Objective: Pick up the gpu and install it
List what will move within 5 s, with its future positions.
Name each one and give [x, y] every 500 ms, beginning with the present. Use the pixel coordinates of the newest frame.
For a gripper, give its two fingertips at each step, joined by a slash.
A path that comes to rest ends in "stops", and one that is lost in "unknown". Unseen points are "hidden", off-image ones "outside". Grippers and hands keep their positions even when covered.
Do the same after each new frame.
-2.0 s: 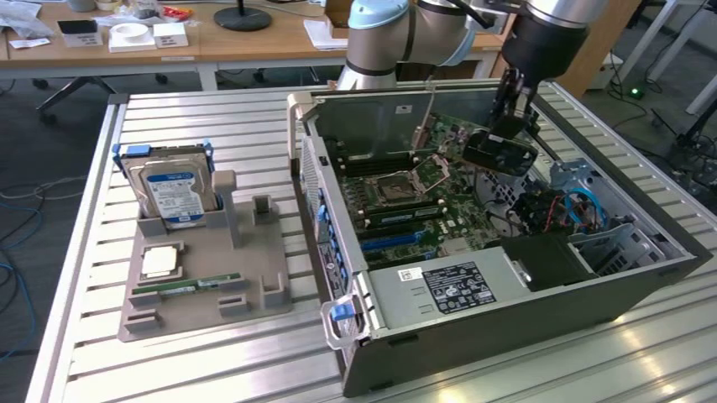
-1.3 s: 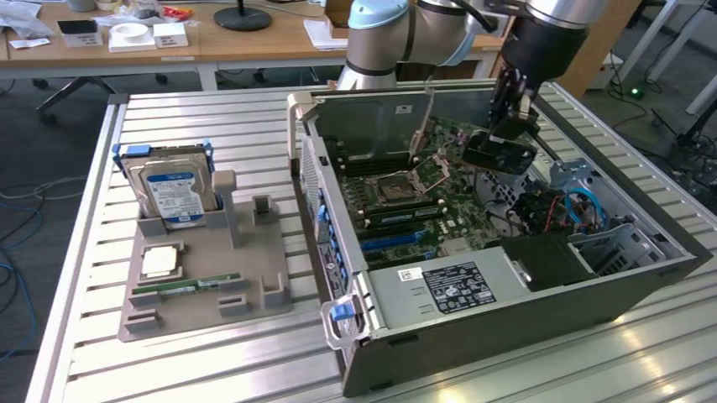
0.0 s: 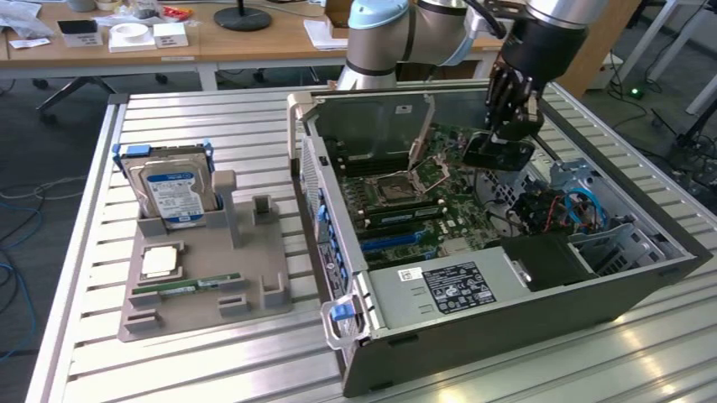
graphics card with metal bracket: [473, 147] [471, 148] [470, 149] [469, 151] [468, 152] [467, 153] [465, 155] [460, 158] [455, 161] [451, 164] [446, 167]
gripper: [485, 145]/[487, 153] [485, 145]/[488, 153] [484, 145]/[488, 154] [483, 146]/[488, 154] [483, 146]/[489, 155] [481, 147]/[487, 155] [478, 150]/[484, 158] [474, 152]/[479, 160] [468, 156]/[473, 164] [463, 160]/[469, 168] [458, 163]/[463, 171]

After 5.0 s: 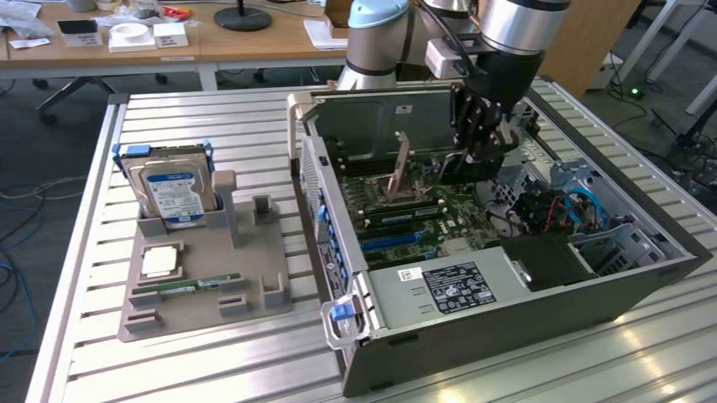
graphics card with metal bracket: [446, 167] [440, 169] [434, 172] [431, 175] [428, 179] [425, 183] [422, 187] [420, 191] [418, 194] stops
gripper: [458, 163]/[463, 171] [451, 166]/[456, 174] [445, 168]/[449, 177] [442, 170]/[447, 179] [440, 174]/[445, 183] [437, 178]/[442, 187] [434, 183]/[439, 191] [431, 187]/[436, 195] [430, 188]/[435, 196] [429, 189]/[434, 198] [427, 193]/[432, 202]

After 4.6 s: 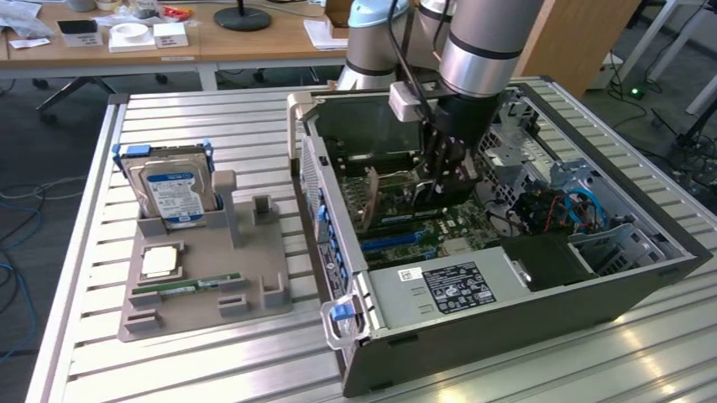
graphics card with metal bracket: [417, 197] [416, 199] [414, 201] [413, 203] [412, 204] [411, 206] [410, 207] stops
gripper: [429, 190]/[434, 199] [427, 194]/[432, 202] [426, 196]/[430, 204] [424, 196]/[428, 205] [420, 197]/[425, 206] [420, 198]/[424, 207] [418, 200]/[423, 209] stops

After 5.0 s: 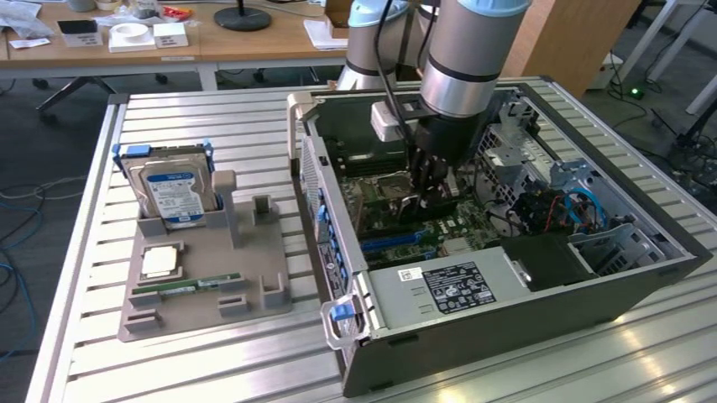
gripper: [415, 204]/[419, 213] [413, 206]/[418, 215] [413, 207]/[417, 215] [410, 207]/[414, 216] [408, 207]/[412, 216] [407, 208]/[412, 217] [406, 208]/[410, 217] stops

